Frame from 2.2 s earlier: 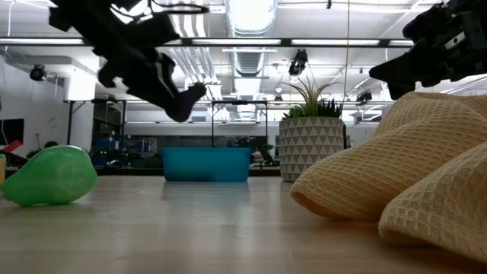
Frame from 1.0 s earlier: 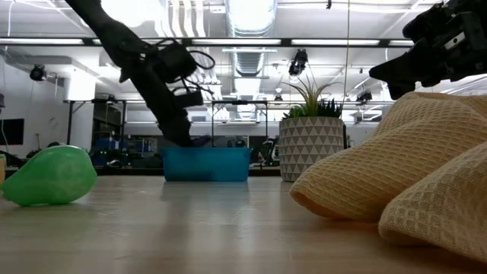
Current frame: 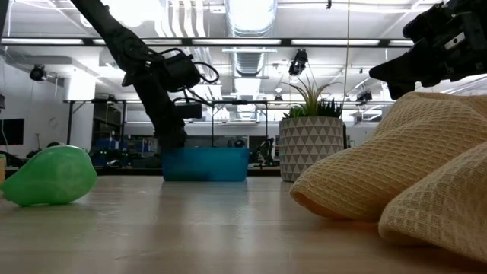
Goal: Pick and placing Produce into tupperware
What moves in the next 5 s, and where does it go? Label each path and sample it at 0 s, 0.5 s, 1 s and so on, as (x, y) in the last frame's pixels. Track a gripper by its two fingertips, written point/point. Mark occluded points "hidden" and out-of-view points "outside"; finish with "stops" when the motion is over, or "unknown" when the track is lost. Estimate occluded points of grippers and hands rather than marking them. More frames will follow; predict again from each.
robot's left gripper: (183, 155)/(185, 160) (184, 155)/(185, 160) (194, 124)/(195, 126) (191, 134)/(192, 137) (185, 148)/(187, 152) (185, 146)/(187, 153) (190, 121)/(194, 125) (201, 36)/(188, 18) (152, 4)/outside (119, 1)/outside outside

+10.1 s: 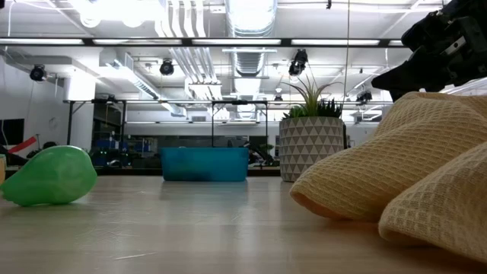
green toy pear: (52, 177) (52, 177) (52, 177) (52, 177) (52, 177) (48, 177) (35, 177) (38, 177) (46, 177) (38, 176) (33, 171)
robot's left gripper: outside outside (93, 69)/(68, 27) (74, 132)/(47, 114) (68, 161)/(45, 161) (75, 178)/(61, 188) (75, 182)/(62, 193) (64, 187)/(47, 199) (59, 190)/(45, 201) (55, 192)/(44, 200) (56, 187)/(41, 195)

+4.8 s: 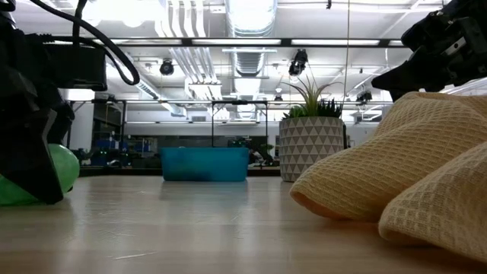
green toy pear: (35, 176) (30, 164) (74, 151) (139, 129) (199, 114) (231, 109) (237, 103) (236, 102) (235, 133) (236, 155) hidden
robot's left gripper: (56, 192)/(44, 200) (59, 177)/(42, 181) (100, 159)/(89, 165) (163, 134)/(157, 135) (226, 104)/(225, 103) (243, 116)/(246, 115) (246, 96)/(251, 91) (238, 107)/(245, 102) (238, 138)/(245, 134) (236, 151)/(244, 149) (234, 150)/(242, 148)

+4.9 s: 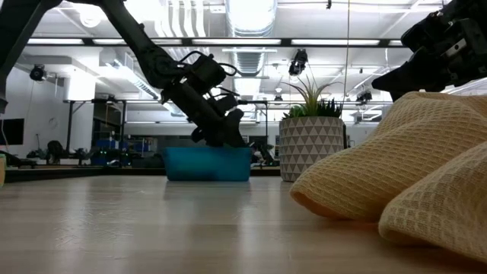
robot's left gripper: (235, 149)/(243, 147) (234, 150)/(242, 149) (234, 149)/(243, 148) (240, 128)/(248, 124) (220, 48)/(220, 35) outside outside outside outside outside (119, 39)/(105, 21)

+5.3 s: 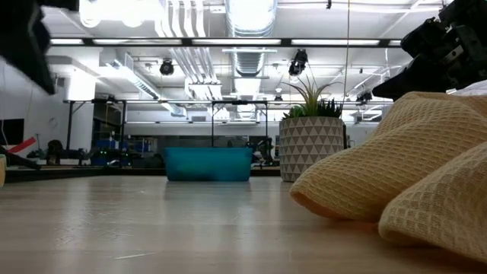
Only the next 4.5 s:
toy corn with green husk: (0, 170) (0, 170) (0, 170) (0, 170) (0, 170) (0, 171) (17, 149) (58, 90) (151, 44) (182, 24)
robot's left gripper: (55, 88)/(44, 76) outside outside outside outside outside outside (72, 109)/(32, 111) (163, 55)/(141, 54) (195, 28)/(183, 25)

